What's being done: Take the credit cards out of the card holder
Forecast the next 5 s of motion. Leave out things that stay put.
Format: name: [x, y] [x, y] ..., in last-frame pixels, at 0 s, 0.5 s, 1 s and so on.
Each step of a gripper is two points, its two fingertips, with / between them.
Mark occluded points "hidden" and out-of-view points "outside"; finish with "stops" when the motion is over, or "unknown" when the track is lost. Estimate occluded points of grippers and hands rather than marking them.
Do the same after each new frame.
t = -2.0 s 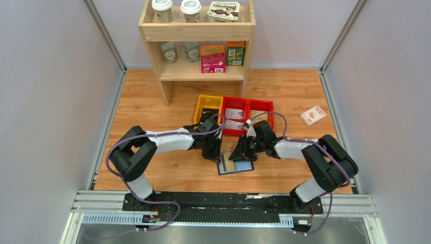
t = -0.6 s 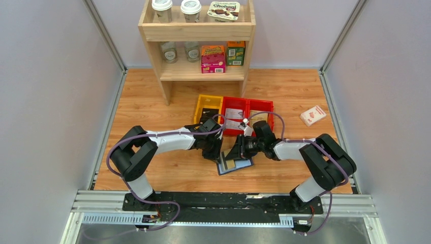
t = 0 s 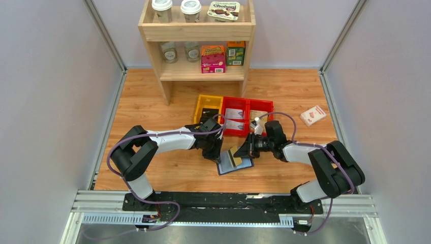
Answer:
gold credit card: [235, 156] [242, 148] hidden [218, 140] [219, 140] [217, 140] [217, 138] [217, 133] [221, 128] [238, 122] [257, 118]
robot's left gripper: [219, 162]/[219, 162] [215, 157]/[220, 158] [202, 130]/[212, 129] [207, 130]/[215, 124] [214, 133]/[217, 131] [215, 132]/[215, 132] [210, 128]/[210, 128] [211, 123]/[211, 123] [212, 123]/[212, 123] [188, 120]/[200, 117] [153, 125]/[172, 124]
robot's right gripper: [234, 155]/[234, 155] [242, 150]/[242, 150] [237, 139]/[237, 139] [226, 140]/[226, 140] [221, 140]/[221, 140] [218, 149]/[225, 137] [229, 139]/[242, 132] [220, 138]/[222, 138] [222, 134]/[222, 134] [241, 126]/[241, 126] [264, 126]/[264, 126]

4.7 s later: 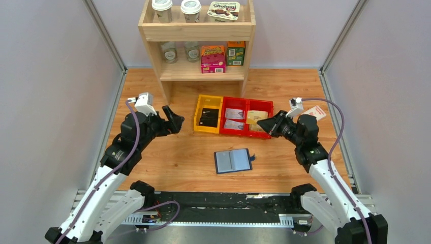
robot's left gripper: [165, 119]/[182, 117] [147, 128]/[167, 127] [146, 128]/[166, 127] [147, 128]/[167, 127] [148, 129]/[168, 127] [148, 129]/[168, 127] [166, 132]/[181, 132] [193, 144]/[205, 145] [213, 156]/[217, 156] [221, 160]/[224, 160] [222, 160]/[223, 160]
robot's right gripper: [258, 121]/[258, 121] [260, 128]/[260, 128] [258, 125]/[261, 126] [252, 125]/[266, 127] [219, 159]/[235, 153] [218, 164]/[231, 158] [220, 165]/[230, 161] [225, 164]/[230, 162] [228, 163]/[230, 163] [228, 162]/[229, 162] [236, 156]/[239, 156]

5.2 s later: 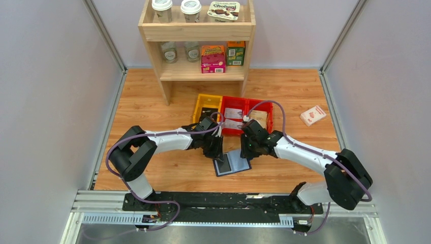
black credit card: [223, 163] [223, 163] [222, 163] [222, 163] [222, 163] [222, 163] [222, 163] [222, 162] [225, 159] [231, 157] [237, 152]
robot's left gripper: [221, 160]/[223, 160] [220, 159]/[222, 159] [219, 156]/[220, 157] [217, 162]/[217, 162] [217, 163]/[217, 163] [217, 163]/[217, 163] [216, 164]/[216, 164] [215, 164]/[215, 164] [215, 164]/[215, 164] [215, 164]/[215, 164] [209, 152]/[218, 154]
robot's right gripper: [242, 155]/[245, 155] [236, 149]/[243, 148] [225, 157]/[230, 157] [226, 158]/[231, 159] [224, 159]/[228, 161] [223, 160]/[225, 161] [220, 160]/[222, 160] [219, 159]/[221, 160] [224, 157]/[225, 157] [230, 154]/[230, 154] [239, 152]/[239, 152]

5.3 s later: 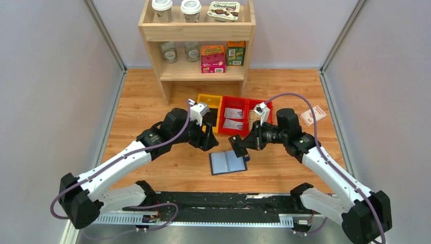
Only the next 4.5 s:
black credit card: [238, 146] [234, 151] [233, 155] [234, 153] [230, 146] [207, 123] [208, 119] stops
robot's left gripper: [207, 137]/[219, 143] [220, 138]/[224, 147] [225, 146]/[227, 152] [225, 153]/[226, 156] [224, 151]/[224, 151] [200, 126]/[200, 126] [206, 119]/[206, 119] [205, 121]/[209, 121] [178, 107]/[192, 107] [121, 125]/[140, 120]
robot's right gripper: [239, 144]/[239, 144] [235, 150]/[235, 149] [234, 152]/[234, 152] [233, 149]/[233, 149] [233, 148]/[234, 143] [244, 140]/[257, 130] [261, 136]/[279, 128] [266, 136]/[285, 130] [291, 130]/[313, 131] [318, 132]/[342, 141]

